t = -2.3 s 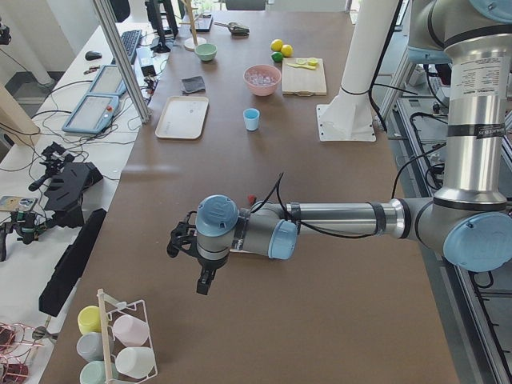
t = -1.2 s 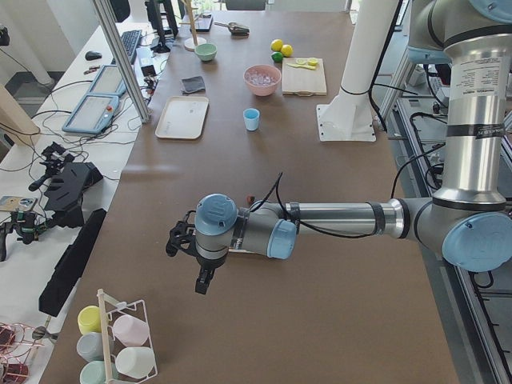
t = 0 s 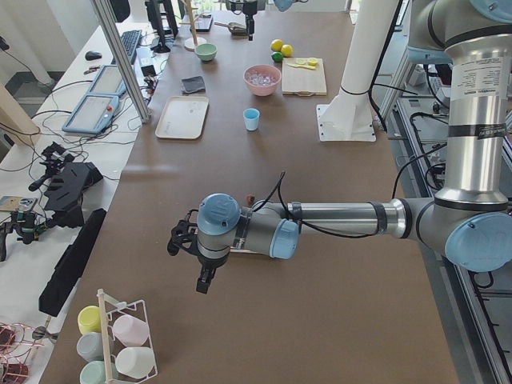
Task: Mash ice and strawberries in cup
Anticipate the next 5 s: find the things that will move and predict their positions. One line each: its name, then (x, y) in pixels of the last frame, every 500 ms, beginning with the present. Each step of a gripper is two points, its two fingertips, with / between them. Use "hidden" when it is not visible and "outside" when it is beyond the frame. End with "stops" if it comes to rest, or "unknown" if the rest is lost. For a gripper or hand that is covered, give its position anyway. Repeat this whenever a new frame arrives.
robot's right gripper: (250, 42)/(248, 35) (256, 63)/(257, 54) (263, 74)/(267, 66) (266, 78)/(272, 72) (269, 82)/(274, 76) (270, 85)/(275, 78) (271, 87)/(275, 81) (271, 88)/(275, 82) (271, 89)/(275, 83) stops

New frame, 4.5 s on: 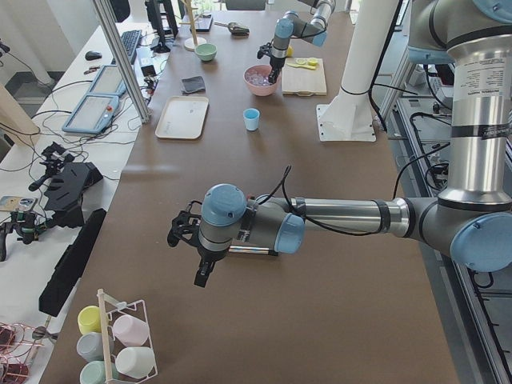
clear ice cube: (270, 83) (263, 84) (257, 84) (251, 85) (246, 90) (247, 98) (248, 106) hidden hidden hidden hidden
robot's right gripper: (271, 88)/(274, 85) (270, 86)/(271, 83) (262, 79)/(263, 77) (251, 86)/(253, 84) (243, 97)/(245, 95) (245, 105)/(247, 103) (248, 108)/(250, 105) (248, 110)/(252, 106) (248, 104)/(253, 99) (252, 87)/(254, 81) (257, 82)/(257, 76)

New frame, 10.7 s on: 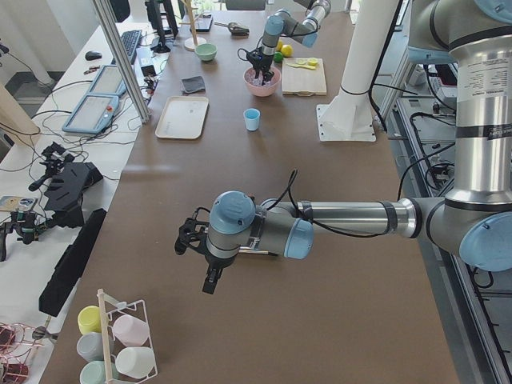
clear ice cube: (261, 83) (261, 83) (261, 82) (261, 81) (261, 81) (259, 90) (258, 99) (257, 105) (256, 109) hidden hidden
robot's right gripper: (263, 86)/(257, 80) (263, 87)/(259, 83) (263, 87)/(259, 83) (262, 86)/(259, 83) (260, 82)/(257, 79) (258, 87)/(256, 84) (259, 101)/(258, 99) (258, 110)/(258, 107) (256, 111)/(255, 108) (255, 111)/(254, 107) (254, 109)/(253, 103)

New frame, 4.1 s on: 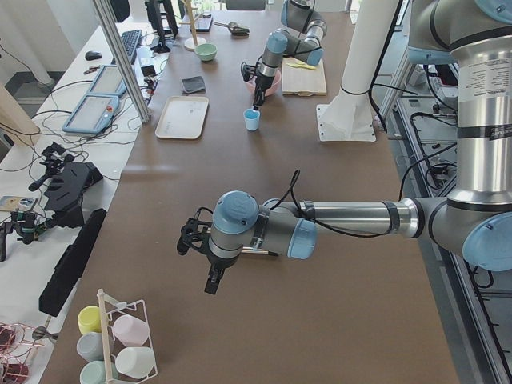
robot's right gripper: (255, 111)/(255, 108) (254, 110)/(254, 107) (255, 106)/(253, 99) (253, 87)/(252, 80) (250, 78)/(252, 70) (248, 77)/(251, 70) (247, 79)/(250, 72) (248, 81)/(250, 75) stops

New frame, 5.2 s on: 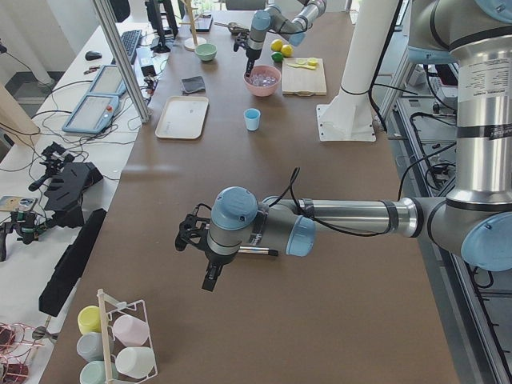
clear ice cube: (268, 81) (268, 81) (268, 81) (268, 81) (268, 81) (268, 81) (268, 79) (267, 77) (263, 81) (255, 90) (252, 106)
robot's right gripper: (248, 78)/(248, 76) (247, 74)/(248, 72) (257, 80)/(257, 73) (267, 85)/(266, 77) (268, 83)/(266, 76) (268, 83)/(267, 76) (269, 82)/(268, 79) (269, 81)/(268, 78) (263, 79)/(263, 76) (255, 89)/(255, 87) (253, 105)/(253, 103)

